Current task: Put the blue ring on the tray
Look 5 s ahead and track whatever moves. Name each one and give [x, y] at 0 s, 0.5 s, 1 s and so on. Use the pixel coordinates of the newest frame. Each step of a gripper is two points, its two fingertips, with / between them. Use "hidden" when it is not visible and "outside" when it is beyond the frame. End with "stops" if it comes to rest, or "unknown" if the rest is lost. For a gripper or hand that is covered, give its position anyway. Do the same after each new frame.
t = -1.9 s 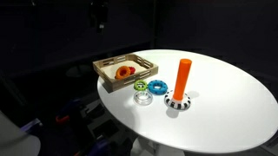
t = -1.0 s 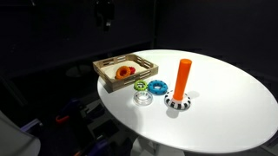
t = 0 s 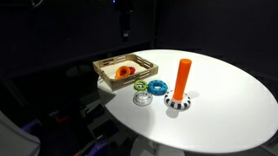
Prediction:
gripper: [125, 42]/[123, 39] [129, 44]/[128, 41] [139, 56]/[141, 50] [146, 72]/[148, 65] [148, 85]/[151, 77] [148, 86]/[151, 78] [152, 88]/[155, 79] [155, 93]/[157, 83] [157, 95]/[158, 86] [158, 97]/[159, 89] [160, 94]/[161, 91]

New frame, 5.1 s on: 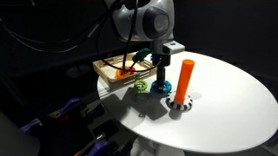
blue ring: [161, 87] [159, 70] [149, 60] [148, 60] [147, 59] [142, 59] [139, 65] [138, 68] stops
gripper: [161, 93]/[161, 90] [159, 77]/[159, 74] [148, 64]/[148, 61] [148, 65]/[148, 63] [147, 65]/[147, 62] [143, 65]/[142, 62] [139, 70]/[139, 67] [140, 71]/[139, 67] [141, 68]/[139, 62] [139, 60]/[135, 54] [137, 51]/[131, 47]

